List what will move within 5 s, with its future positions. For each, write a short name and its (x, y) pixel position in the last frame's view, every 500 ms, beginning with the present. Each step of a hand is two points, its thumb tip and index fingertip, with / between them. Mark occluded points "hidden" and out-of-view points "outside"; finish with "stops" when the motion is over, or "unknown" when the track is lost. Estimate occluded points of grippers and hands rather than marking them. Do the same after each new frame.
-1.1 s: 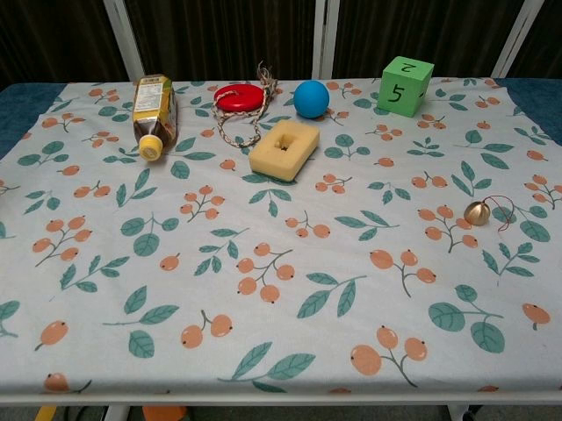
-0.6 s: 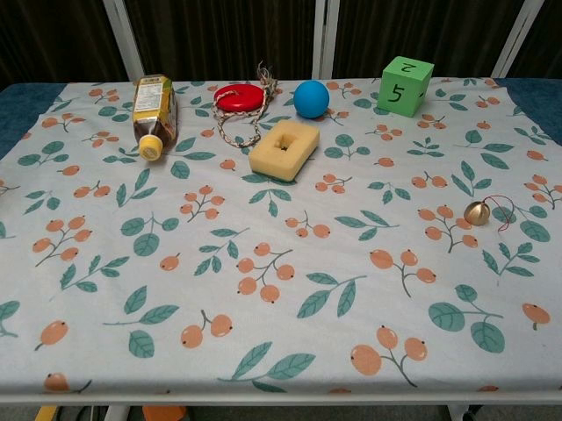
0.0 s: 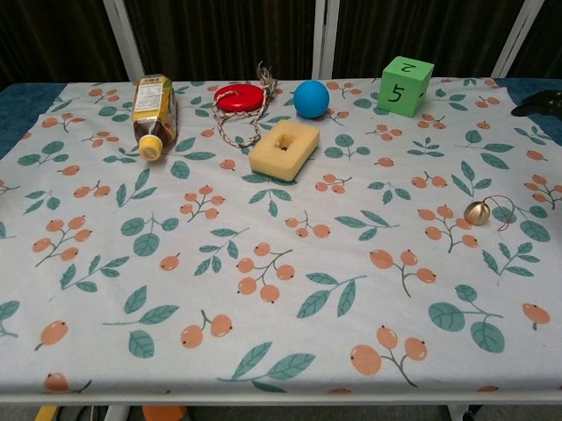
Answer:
small brass bell with red string: (478, 213) (478, 213) (478, 213) (478, 213) (478, 213) (478, 213) (478, 213) (475, 210) (502, 129) (507, 110) (526, 135)
five-fingered robot hand: (560, 184)/(513, 113) (507, 207)/(456, 154) (503, 210)/(464, 175) (492, 212)/(471, 192) (488, 206)/(475, 196) (487, 203)/(481, 198) (486, 204)/(480, 200) (485, 202)/(482, 198) (515, 121)/(512, 117) (526, 101)/(523, 96) (541, 126)/(537, 122)

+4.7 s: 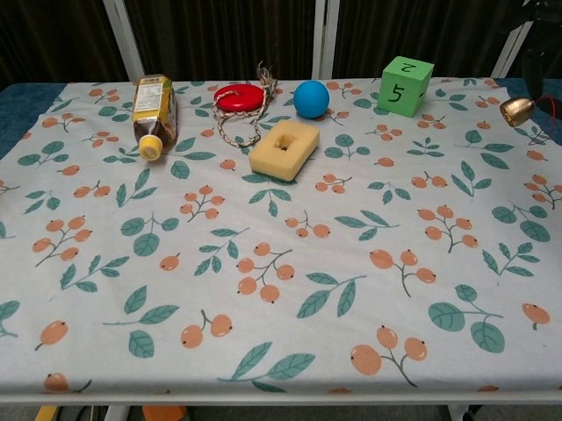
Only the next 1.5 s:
small brass bell with red string: (518, 111) (531, 152) (504, 203) (501, 215)
five-fingered robot hand: (538, 103)/(535, 98) (543, 141)/(539, 138) (515, 195)/(511, 191) (510, 206)/(508, 203)

